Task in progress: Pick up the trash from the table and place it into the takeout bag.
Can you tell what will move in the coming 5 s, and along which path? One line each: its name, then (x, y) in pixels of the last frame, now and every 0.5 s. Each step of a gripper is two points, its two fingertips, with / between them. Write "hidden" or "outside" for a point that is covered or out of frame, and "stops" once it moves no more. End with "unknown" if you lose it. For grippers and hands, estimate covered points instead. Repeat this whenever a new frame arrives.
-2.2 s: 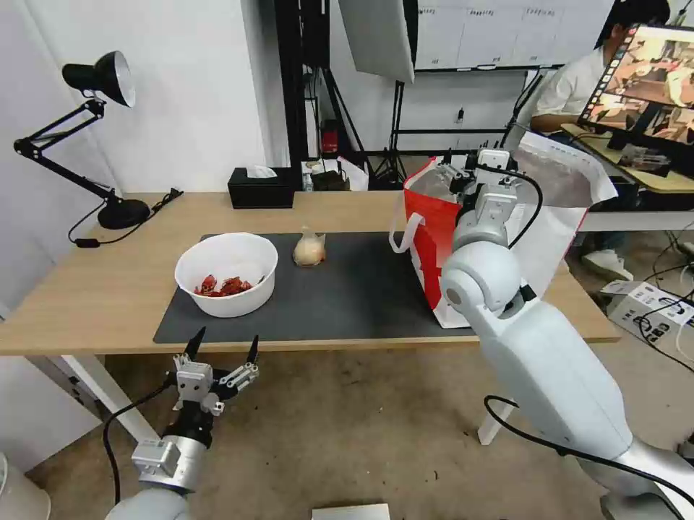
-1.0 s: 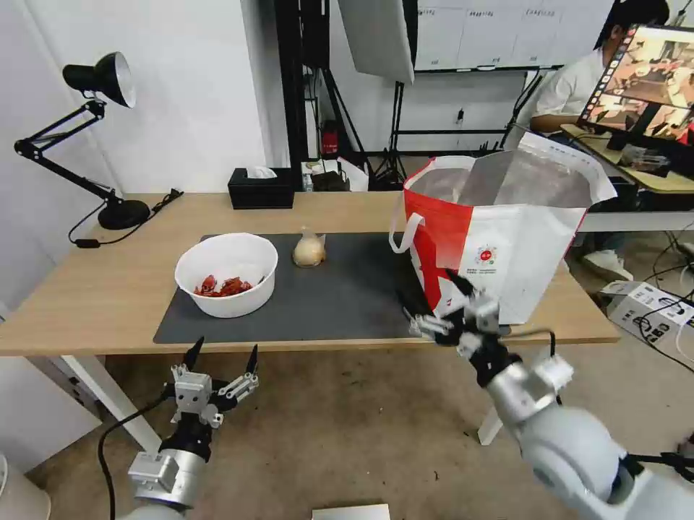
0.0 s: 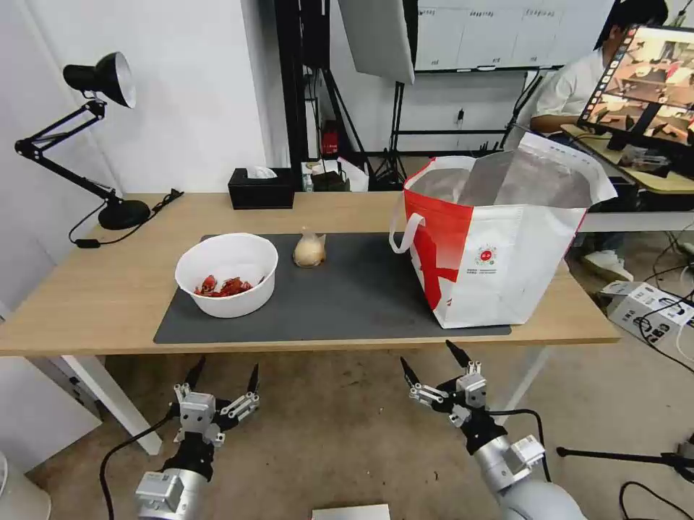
beige ball wrapped in clear plastic: (309, 249) (309, 249) (309, 249) (309, 249) (309, 249) (309, 249) (309, 249) (310, 248) (312, 247) (317, 243) (335, 220)
robot's left gripper: (203, 360)/(258, 367) (204, 356)/(259, 363) (201, 355)/(255, 361) (191, 357)/(246, 362) stops
robot's right gripper: (447, 343)/(403, 360) (422, 316)/(377, 336) (388, 287)/(345, 305) (357, 247)/(317, 261) (348, 244)/(309, 254) (339, 247)/(302, 255) (334, 242)/(298, 249) (333, 241)/(297, 249) (327, 247)/(300, 253) (319, 247)/(311, 249) (337, 228)/(335, 229)

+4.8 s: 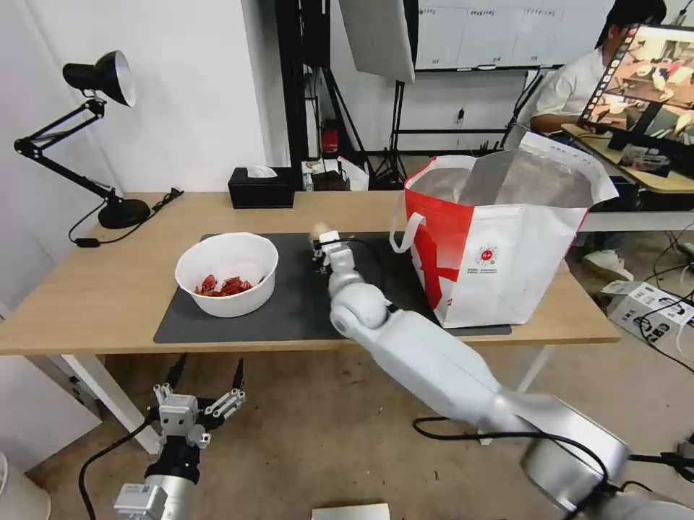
beige ball wrapped in clear plastic: (322, 237) (354, 195) (436, 144) (461, 149) (468, 151) hidden hidden hidden hidden hidden hidden
robot's left gripper: (185, 358)/(243, 362) (185, 358)/(243, 362) (190, 359)/(247, 364) (197, 358)/(252, 363) (198, 357)/(253, 362) (200, 356)/(255, 362) (196, 351)/(252, 356) (196, 348)/(252, 353) (201, 348)/(256, 353) stops
robot's right gripper: (326, 238)/(324, 238) (357, 201)/(355, 202) (440, 150)/(437, 151) (461, 159)/(459, 159) (485, 161)/(455, 160) (505, 162)/(447, 161) (502, 156)/(444, 154) (449, 190)/(396, 201) (434, 268)/(387, 286) (438, 337)/(394, 353) (439, 346)/(394, 362)

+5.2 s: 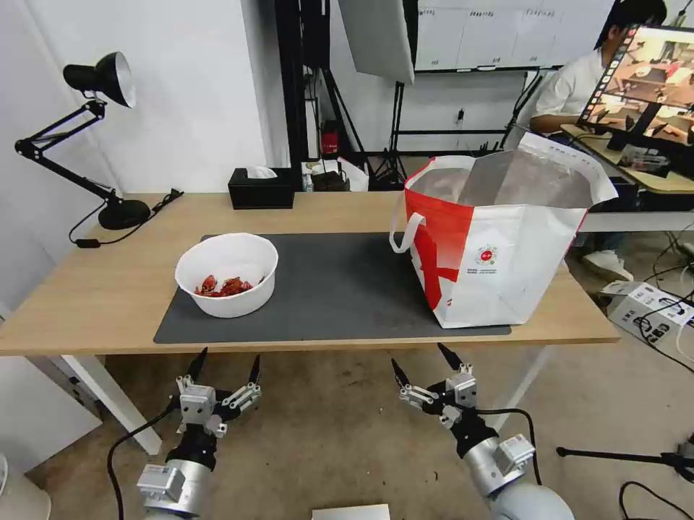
white bowl with crayfish shells: (227, 274) (227, 274) (227, 274) (227, 274) (227, 274) (227, 274) (230, 275) (233, 275) (240, 272) (257, 250) (284, 227)
robot's left gripper: (205, 351)/(259, 357) (182, 294)/(237, 298) (146, 248)/(197, 249) (165, 264)/(208, 259) (165, 277)/(204, 265) (172, 281)/(209, 266) (182, 281)/(211, 269) (194, 279)/(203, 275) (203, 267)/(203, 267) (210, 244)/(210, 244) (250, 213)/(250, 213)

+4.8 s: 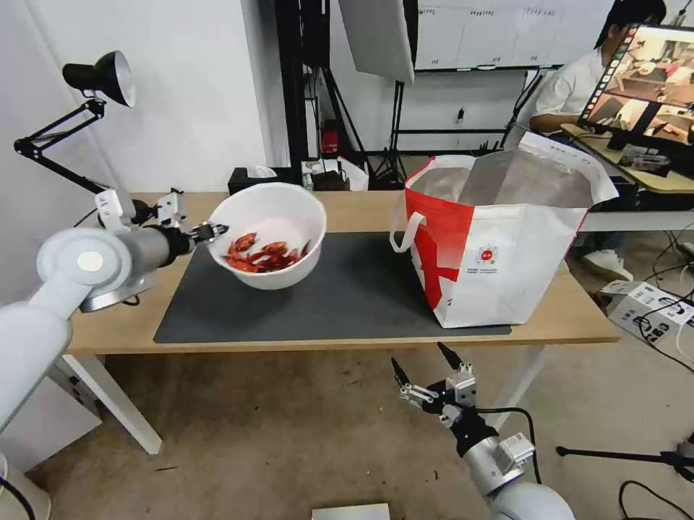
white bowl with crayfish shells: (268, 236) (308, 212) (372, 146) (411, 140) (450, 133) (468, 135) (479, 141) (478, 146) (491, 166) (499, 186) (462, 216)
robot's left gripper: (230, 225)/(231, 225) (267, 189)/(267, 189) (326, 133)/(326, 133) (388, 119)/(388, 119) (403, 118)/(403, 118) (414, 116)/(415, 116) (425, 121)/(425, 121) (427, 126)/(427, 126) (440, 143)/(440, 143) (451, 157)/(458, 159) (438, 162)/(472, 171)

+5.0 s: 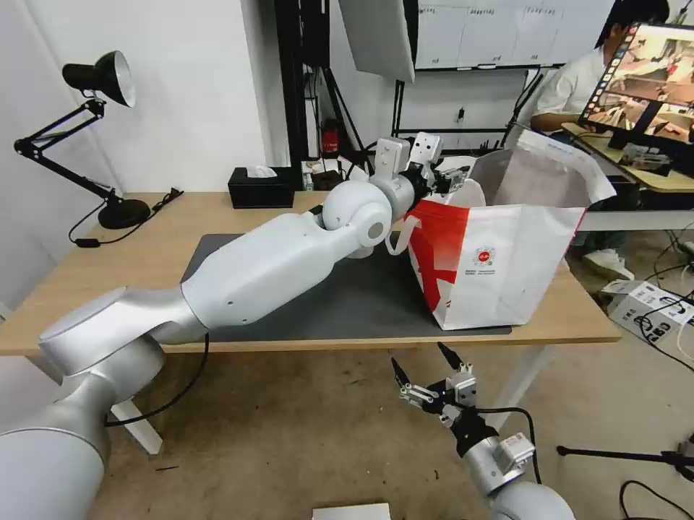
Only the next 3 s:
robot's left gripper: (438, 162)/(472, 171) (408, 156)/(456, 168) (323, 187)/(367, 196) (242, 222)/(287, 227) (179, 256)/(232, 257) (148, 327)/(202, 319) (159, 351)/(212, 342)

